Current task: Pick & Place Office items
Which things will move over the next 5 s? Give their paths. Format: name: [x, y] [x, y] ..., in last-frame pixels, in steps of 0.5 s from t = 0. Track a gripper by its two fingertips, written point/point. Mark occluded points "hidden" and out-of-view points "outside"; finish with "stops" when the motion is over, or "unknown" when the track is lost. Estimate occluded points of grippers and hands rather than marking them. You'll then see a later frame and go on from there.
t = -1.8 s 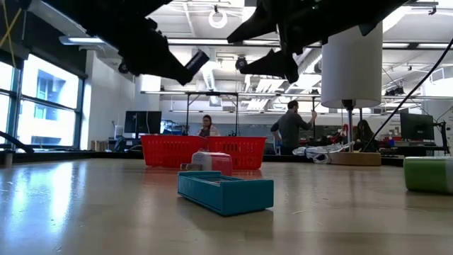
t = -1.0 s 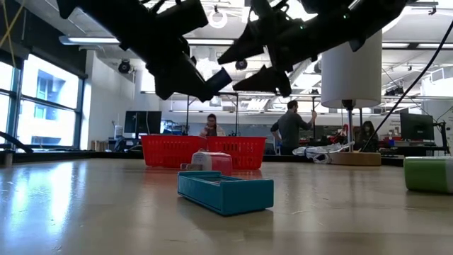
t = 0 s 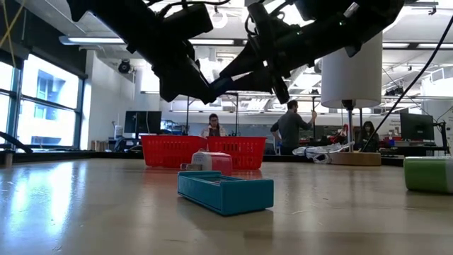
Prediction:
dark blue rectangular case: [219, 88] [220, 93] [221, 96] [221, 94] [218, 80] [219, 83] [219, 83] [219, 83] [219, 84] [219, 82] [217, 80]
robot's left gripper: [209, 88]/[212, 95] [209, 86]/[213, 98] [214, 83]/[215, 93] [190, 52]/[190, 38] [184, 92]/[183, 75] [202, 103]/[200, 83] [200, 107]/[199, 90] [211, 95]/[210, 75] [214, 94]/[212, 75] [216, 99]/[215, 91] [215, 98]/[215, 95]
robot's right gripper: [221, 79]/[227, 89] [224, 86]/[226, 90] [225, 88]/[227, 91] [228, 89]/[230, 91] [226, 73]/[227, 76] [227, 75]/[228, 77] [225, 71]/[226, 74] [226, 77]/[228, 80] stops

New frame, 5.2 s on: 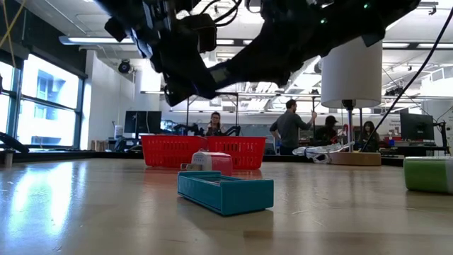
dark blue rectangular case: [214, 77] [202, 44] [216, 33] [213, 22] [212, 24] [211, 27] [210, 29] [225, 50] [240, 72] [248, 80] [247, 78]
robot's left gripper: [210, 93]/[210, 88] [186, 60]/[184, 50] [209, 41]/[209, 32] [210, 32]/[210, 22] [211, 44]/[210, 33] [213, 37]/[212, 27] [213, 39]/[212, 26] [218, 41]/[215, 23] [242, 62]/[242, 49] [226, 85]/[228, 79] [190, 62]/[191, 57]
robot's right gripper: [226, 69]/[229, 79] [231, 42]/[227, 38] [232, 26]/[223, 20] [228, 20]/[220, 17] [226, 23]/[219, 21] [229, 28]/[220, 26] [229, 27]/[222, 25] [230, 30]/[223, 28] [243, 67]/[237, 68] [260, 79]/[260, 80] [250, 64]/[251, 67]

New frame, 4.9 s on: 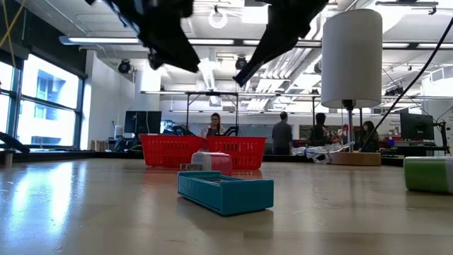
dark blue rectangular case: [247, 72] [246, 104] [246, 135] [248, 140] hidden hidden hidden hidden hidden hidden hidden
robot's left gripper: [197, 69]/[198, 64] [169, 66]/[168, 61] [164, 68]/[163, 63] [164, 66]/[162, 60] [163, 65]/[162, 59] [157, 64]/[155, 58] [153, 59]/[150, 53] [150, 56]/[146, 49] [149, 56]/[145, 49] [146, 61]/[142, 54] [148, 61]/[145, 54]
robot's right gripper: [252, 64]/[253, 67] [248, 102]/[249, 103] [247, 131]/[246, 129] [249, 132]/[248, 130] [251, 142]/[250, 140] [244, 141]/[244, 140] [242, 141]/[241, 140] [239, 148]/[238, 147] [239, 152]/[238, 150] [236, 147]/[235, 144] [237, 106]/[235, 104]

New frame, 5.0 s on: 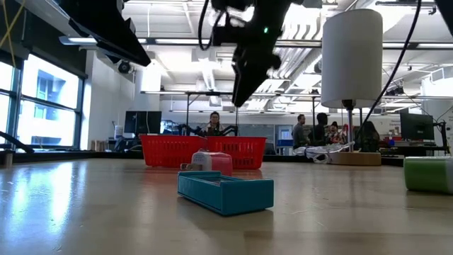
green and white wall charger: [433, 175] [433, 175] [433, 175] [433, 175] [433, 175] [434, 175] [435, 176] [436, 176] [434, 171] [422, 161] [404, 137]
robot's left gripper: [148, 61]/[145, 54] [142, 57]/[138, 50] [132, 54]/[126, 45] [132, 54]/[126, 45] [132, 54]/[126, 45] [144, 53]/[140, 44] [120, 19]/[109, 2] [113, 11]/outside [107, 6]/outside [109, 7]/outside [156, 18]/[148, 4]
robot's right gripper: [237, 106]/[235, 104] [299, 83]/[286, 91] [367, 119]/[354, 124] [403, 116]/[394, 121] [435, 149]/[431, 154] [433, 152]/[424, 160] [426, 149]/[422, 159] [405, 154]/[406, 160] [425, 188]/[423, 187] [445, 202]/[438, 199] [393, 148]/[387, 145]

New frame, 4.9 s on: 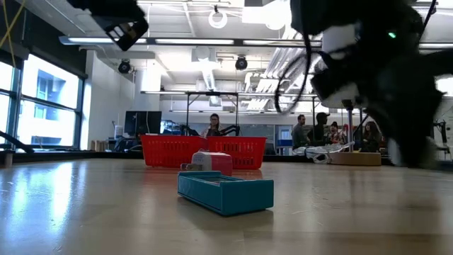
green and white wall charger: [413, 152] [369, 74] [315, 46] [284, 51] [276, 49] [275, 49] [264, 51] [252, 57] [246, 53] [244, 43] [245, 39]
robot's left gripper: [143, 15]/outside [186, 48]/[184, 40] [193, 55]/[192, 49] [180, 82]/[179, 76] [177, 82]/[175, 75] [196, 60]/[190, 45] [199, 45]/[185, 44] [201, 33]/[187, 39] [206, 19]/[193, 25] [229, 37]/[215, 54] [235, 19]/[222, 38]
robot's right gripper: [410, 166]/[402, 163] [360, 69]/[359, 69] [303, 50]/[302, 51] [266, 50]/[264, 56] [265, 47]/[263, 53] [266, 46]/[263, 52] [252, 43]/[249, 52] [237, 53]/[233, 64] [235, 45]/[231, 57] [234, 27]/[229, 41] [232, 27]/[227, 41]

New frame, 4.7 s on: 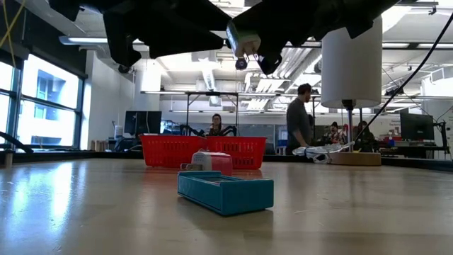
green and white wall charger: [243, 38] [246, 40] [250, 42] [229, 55] [224, 64] [225, 66] [222, 68] [213, 56] [198, 28] [194, 13] [195, 3]
robot's left gripper: [234, 26]/[222, 42] [237, 18]/[223, 36] [248, 28]/[235, 47] [245, 45]/[227, 62] [244, 57]/[226, 72] [241, 59]/[229, 70] [235, 69]/[225, 78] [233, 57]/[227, 68] [212, 19]/[210, 33] [211, 1]/[209, 17] outside/[206, 3]
robot's right gripper: [232, 27]/[227, 41] [232, 26]/[228, 41] [238, 30]/[233, 47] [215, 44]/[210, 63] [209, 53]/[205, 69] [213, 50]/[209, 68] [212, 59]/[209, 80] [240, 62]/[239, 80] [215, 47]/[216, 63] [210, 11]/[207, 35] [209, 1]/[205, 26]

